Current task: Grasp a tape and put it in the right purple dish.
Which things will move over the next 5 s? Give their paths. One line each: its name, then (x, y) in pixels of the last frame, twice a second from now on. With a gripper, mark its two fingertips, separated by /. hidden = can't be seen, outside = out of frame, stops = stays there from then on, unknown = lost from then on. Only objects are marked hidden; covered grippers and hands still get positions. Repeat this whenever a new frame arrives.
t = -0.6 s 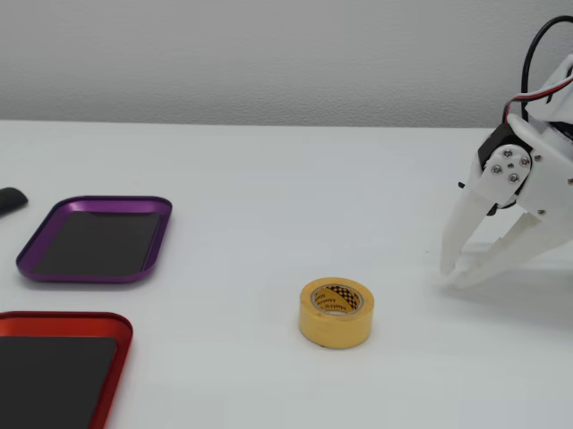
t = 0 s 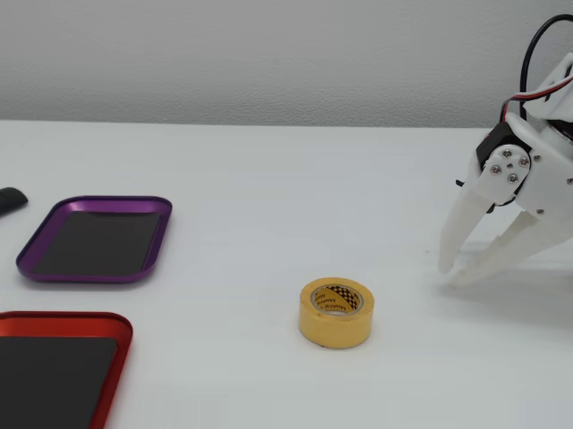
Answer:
yellow tape roll: (337, 312) (337, 312) (337, 312) (337, 312) (337, 312) (338, 312) (351, 290) (340, 222) (307, 134) (244, 137) (174, 163)
white robot gripper: (444, 272)/(453, 284) (435, 274)/(449, 282) (425, 276)/(444, 279) (361, 303)/(415, 302) (344, 305)/(402, 306) (348, 314)/(401, 316) (364, 298)/(398, 301) (348, 230)/(363, 247) (309, 140)/(310, 178) (248, 143)/(250, 181) (180, 168)/(189, 201)

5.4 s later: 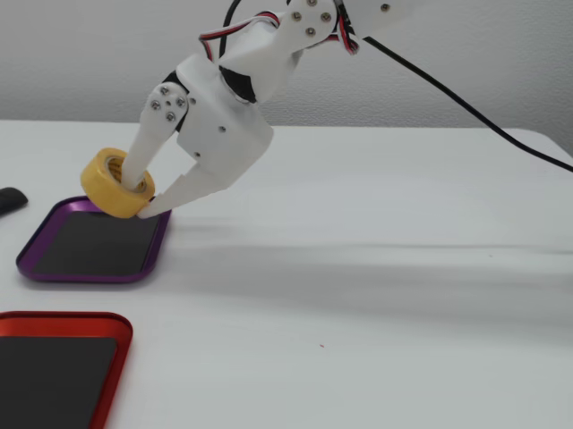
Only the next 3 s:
yellow tape roll: (117, 183) (82, 240) stops
white robot gripper: (126, 189)/(141, 217) (110, 193)/(163, 231) (202, 48)/(270, 114) (356, 133)/(428, 195) (389, 186)/(438, 229) (421, 238)/(448, 263) (447, 280)/(456, 290)

